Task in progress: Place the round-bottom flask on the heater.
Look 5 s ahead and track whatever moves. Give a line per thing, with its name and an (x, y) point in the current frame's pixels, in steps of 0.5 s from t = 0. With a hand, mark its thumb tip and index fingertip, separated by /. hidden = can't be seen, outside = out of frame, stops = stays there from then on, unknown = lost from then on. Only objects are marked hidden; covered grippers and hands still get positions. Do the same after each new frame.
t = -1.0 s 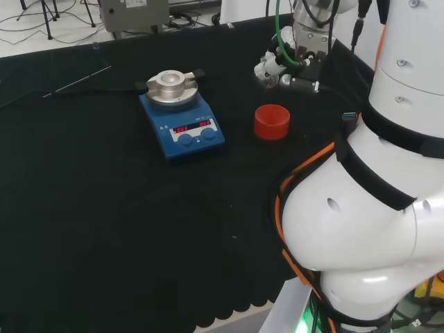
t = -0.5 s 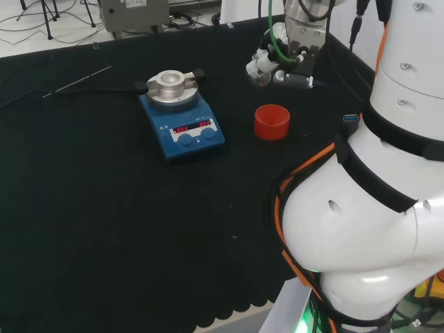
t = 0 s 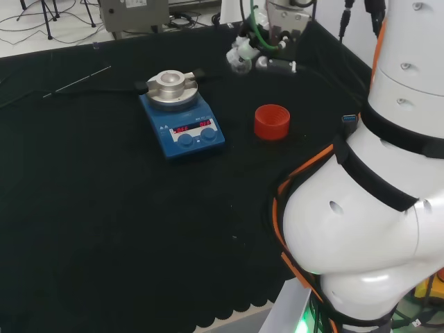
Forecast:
clear round-bottom flask: (241, 64) (212, 57) (193, 58) (180, 61) (172, 62) (169, 66) (170, 70) (171, 74) stops
five-fingered robot hand: (233, 61)/(239, 54) (205, 55)/(211, 48) (185, 56)/(191, 49) (173, 59)/(178, 52) (165, 61)/(172, 53) (162, 65)/(169, 57) (163, 68)/(170, 61) (165, 72)/(171, 64) (165, 72)/(171, 65) (161, 70)/(170, 61) (160, 66)/(169, 56)

